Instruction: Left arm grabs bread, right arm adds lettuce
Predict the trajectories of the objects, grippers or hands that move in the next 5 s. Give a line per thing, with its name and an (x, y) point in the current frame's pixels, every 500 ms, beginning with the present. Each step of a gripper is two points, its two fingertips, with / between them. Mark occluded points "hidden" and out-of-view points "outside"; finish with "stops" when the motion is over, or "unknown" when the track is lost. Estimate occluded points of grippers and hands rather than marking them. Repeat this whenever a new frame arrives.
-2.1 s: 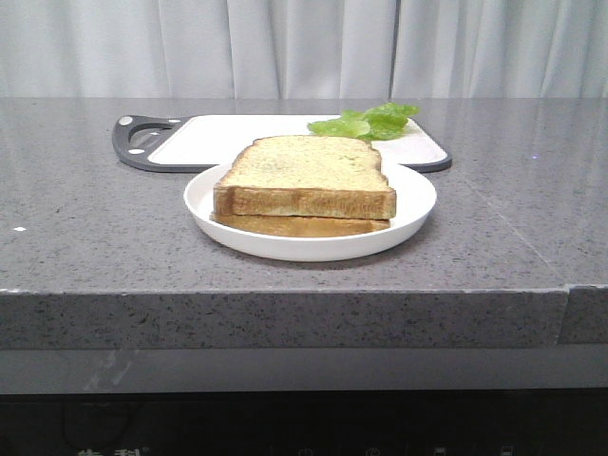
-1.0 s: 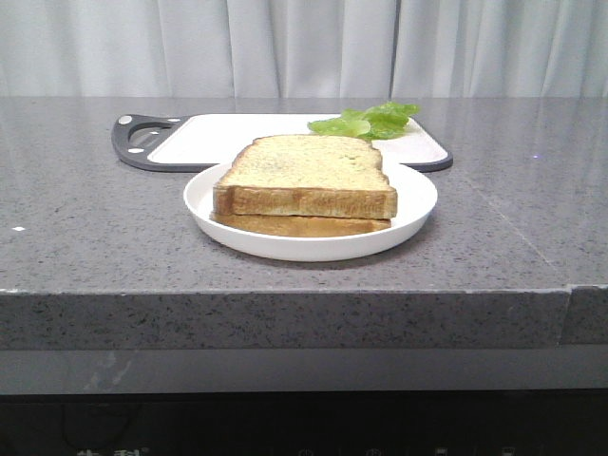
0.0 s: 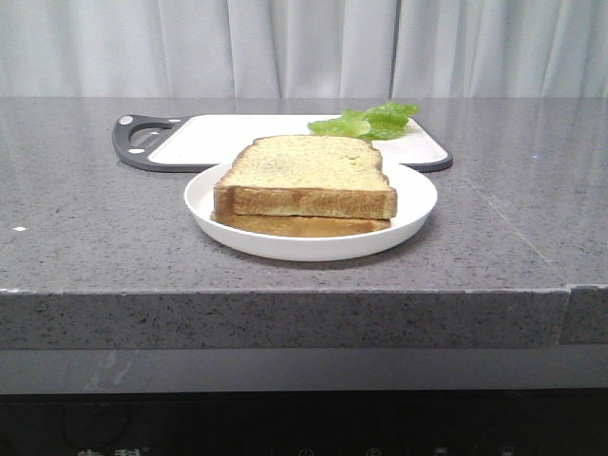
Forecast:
light toasted bread slice: (305, 177) (305, 177) (305, 177) (305, 177) (306, 177) (307, 174) (286, 122) (139, 45) (50, 46) (36, 47) (36, 48)
robot's left gripper: outside outside (62, 75)/(115, 44) (217, 143)/(266, 113) (238, 185)/(284, 156) (258, 174)/(265, 169) (248, 81)/(252, 78) outside outside outside outside
robot's right gripper: outside outside outside outside outside outside outside outside (589, 43)/outside (437, 48)/(481, 72) (400, 90)/(435, 114)

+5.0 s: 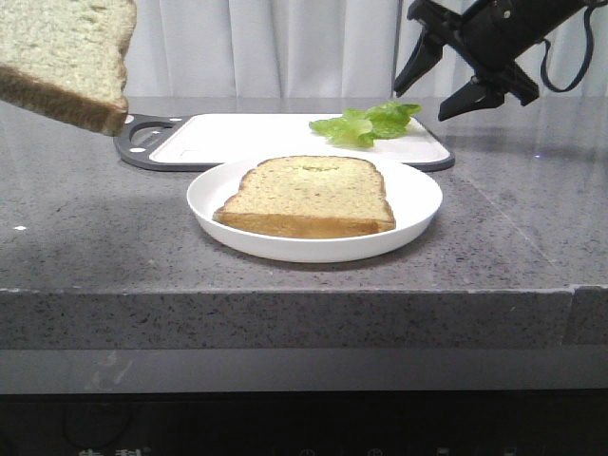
light toasted bread slice: (36, 48) (36, 49) (36, 50) (33, 53) (28, 61) (28, 62) (28, 63) (27, 64) (116, 79) (226, 98) (301, 134)
green lettuce leaf: (366, 124) (365, 123) (360, 100) (358, 31) (321, 30) (290, 85) (304, 122) (316, 153) (320, 167) (319, 171) (318, 178)
robot's left gripper: outside outside outside outside outside outside outside outside outside (195, 19)/(198, 14) (245, 118)/(247, 114)
robot's right gripper: (400, 90)/(435, 115) (374, 99)/(402, 122) (382, 103)/(384, 105) outside outside outside (326, 79)/(328, 82) (343, 101)/(364, 129) (409, 79)/(449, 110) outside outside

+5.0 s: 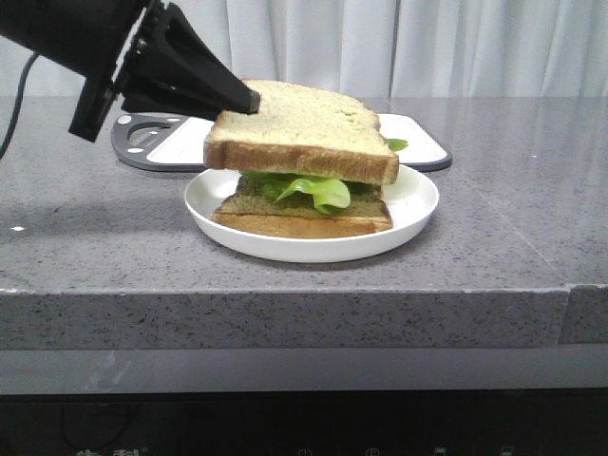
light toasted bread slice: (301, 134) (302, 149) (299, 154) stops
robot's left gripper: (245, 117)/(247, 113) (232, 145)/(260, 105) (114, 89)/(155, 62) outside outside outside outside outside outside outside outside

